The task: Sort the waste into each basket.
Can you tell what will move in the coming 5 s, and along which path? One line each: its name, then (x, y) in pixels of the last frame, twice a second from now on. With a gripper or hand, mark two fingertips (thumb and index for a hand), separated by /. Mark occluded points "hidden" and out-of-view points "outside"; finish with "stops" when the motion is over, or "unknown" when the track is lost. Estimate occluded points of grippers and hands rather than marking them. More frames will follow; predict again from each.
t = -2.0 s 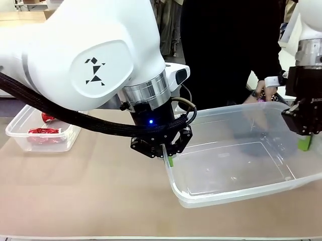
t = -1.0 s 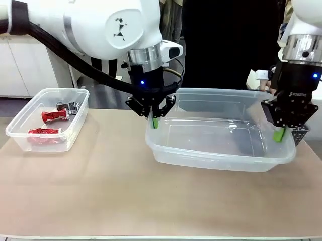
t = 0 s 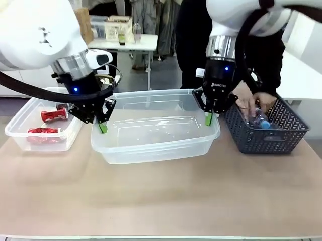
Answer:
small plastic bottle with blue cap: (259, 117) (257, 124) (210, 97) (163, 71) (156, 110) (150, 133) (156, 147) (160, 152) stops
clear plastic cup: (268, 130) (268, 130) (268, 130) (268, 130) (254, 109) (198, 59) (165, 99) (146, 128) (138, 133) (136, 133) (135, 134)
large clear plastic bottle: (248, 119) (248, 119) (248, 119) (248, 119) (248, 119) (248, 119) (251, 114) (209, 82) (155, 61) (160, 92) (165, 122)
hand on the left: (254, 116)/(247, 122) (266, 116)/(269, 125) (218, 92)/(214, 101) (170, 67)/(158, 78) (164, 97)/(153, 103) (184, 54)/(179, 71) (172, 82)/(166, 93) (161, 73)/(158, 88) (152, 44)/(132, 64) (144, 61)/(133, 77) (136, 78)/(133, 90)
hand on the right: (264, 111)/(269, 111) (268, 117)/(273, 115) (264, 122)/(276, 123) (261, 127)/(279, 131) (262, 114)/(278, 122) outside (238, 100)/(257, 110) (214, 77)/(221, 89) (194, 66)/(190, 76) (191, 71)/(189, 81) (188, 76)/(188, 85)

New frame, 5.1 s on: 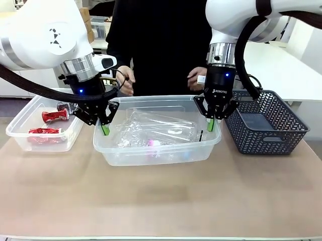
clear plastic bin: (157, 131) (157, 131) (159, 125) (162, 112) (165, 102) stops
small plastic bottle with blue cap: (160, 150) (160, 150) (161, 144) (163, 129) (165, 116) (164, 116) (164, 117) (164, 118) stops
clear plastic cup: (135, 135) (135, 135) (136, 129) (140, 115) (143, 104) stops
large clear plastic bottle: (167, 129) (167, 129) (168, 123) (171, 109) (174, 98) (173, 98) (173, 99) stops
hand on the left: (134, 82)/(133, 92) (134, 92)/(132, 104) (133, 94)/(133, 108) (133, 82)/(134, 100) (132, 72)/(136, 94) (132, 72)/(136, 94) (131, 73)/(135, 95) (132, 75)/(136, 96) stops
hand on the right: (188, 77)/(188, 86) (190, 88)/(184, 102) (192, 91)/(184, 108) (194, 81)/(188, 101) (195, 74)/(192, 95) (195, 73)/(191, 95) (194, 74)/(191, 96) (195, 75)/(191, 97) stops
robot's left gripper: (107, 133)/(106, 134) (107, 133)/(106, 134) (107, 133)/(106, 134) (118, 108)/(117, 108) (126, 101)/(126, 101) (125, 101)/(124, 102) (125, 102)/(124, 102) (131, 100)/(121, 100) (131, 90)/(111, 90) stops
robot's right gripper: (211, 131)/(210, 131) (211, 131)/(210, 131) (211, 131)/(210, 131) (211, 113)/(210, 113) (213, 107)/(212, 106) (212, 106)/(211, 105) (212, 106)/(211, 106) (216, 103)/(208, 101) (220, 92)/(200, 86) (219, 92)/(198, 84) (220, 91)/(199, 83)

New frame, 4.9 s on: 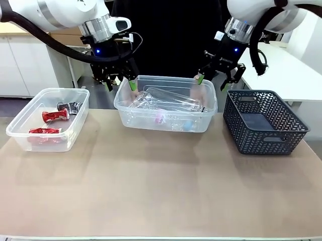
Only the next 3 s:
clear plastic bin: (166, 104) (166, 103) (167, 101) (154, 96) (131, 102) (109, 120) (109, 120)
small plastic bottle with blue cap: (165, 119) (165, 118) (166, 116) (149, 107) (121, 100) (101, 118) (101, 118)
clear plastic cup: (142, 105) (143, 104) (144, 102) (135, 94) (128, 95) (115, 112) (115, 112)
large clear plastic bottle: (174, 100) (174, 100) (174, 98) (163, 93) (139, 102) (118, 122) (118, 122)
hand on the left: (132, 77)/(136, 97) (133, 76)/(137, 96) (133, 75)/(138, 95) (128, 67)/(129, 88) (125, 76)/(121, 84) (115, 92)/(116, 98) (119, 97)/(116, 103)
hand on the right: (195, 77)/(192, 98) (196, 76)/(192, 98) (197, 74)/(191, 97) (189, 76)/(185, 99) (158, 98)/(157, 117) (149, 119)/(150, 131) (210, 108)/(213, 111)
robot's left gripper: (134, 90)/(112, 90) (134, 90)/(113, 90) (117, 85)/(98, 90) (72, 60)/(73, 84) (67, 57)/(71, 83) stops
robot's right gripper: (220, 91)/(199, 84) (220, 90)/(199, 83) (276, 96)/(260, 75) (301, 92)/(302, 57) stops

